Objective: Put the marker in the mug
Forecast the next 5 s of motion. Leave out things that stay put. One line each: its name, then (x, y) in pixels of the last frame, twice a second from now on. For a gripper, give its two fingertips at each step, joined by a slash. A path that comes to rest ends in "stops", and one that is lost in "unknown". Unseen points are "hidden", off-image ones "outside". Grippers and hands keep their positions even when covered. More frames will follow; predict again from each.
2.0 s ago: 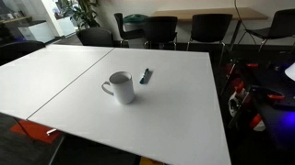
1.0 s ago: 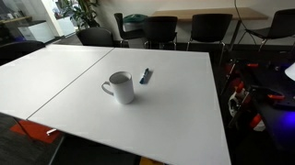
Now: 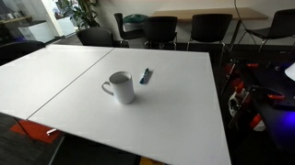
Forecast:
gripper: outside outside (147, 1)/(165, 8) (145, 25)/(163, 29) (146, 28)/(164, 32) (144, 37)/(161, 42) (140, 49)/(155, 54) (140, 58)/(155, 62) (139, 66)/(154, 70) (139, 70)/(153, 74) (141, 73)/(153, 77)

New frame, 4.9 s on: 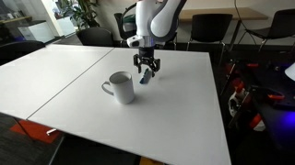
teal marker: (144, 76) (147, 77) (145, 73) (143, 67) (140, 59) (139, 52) (135, 48) (130, 47) (124, 46) (118, 45) (113, 45)
gripper: (140, 73)/(153, 76) (145, 76)/(150, 78) (145, 76)/(148, 77) (141, 67)/(144, 69) (139, 60)/(141, 61) (139, 53)/(142, 54) (133, 49)/(137, 50) (129, 49)/(132, 50) (123, 47)/(126, 49) (116, 46)/(120, 48) (112, 48)/(117, 50)

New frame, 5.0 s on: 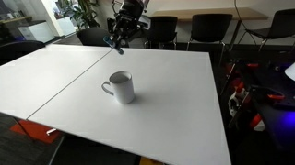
teal marker: (113, 45) (114, 48) (114, 53) (114, 60) (113, 65) (114, 72) (118, 79) (121, 87) (123, 89) stops
gripper: (112, 48)/(117, 50) (113, 51)/(118, 53) (112, 57)/(117, 58) (113, 64)/(118, 65) (111, 70)/(116, 71) (111, 71)/(115, 72) (107, 69)/(119, 71) (102, 55)/(122, 60) (106, 44)/(128, 49) (115, 37)/(135, 42) (128, 32)/(144, 35)

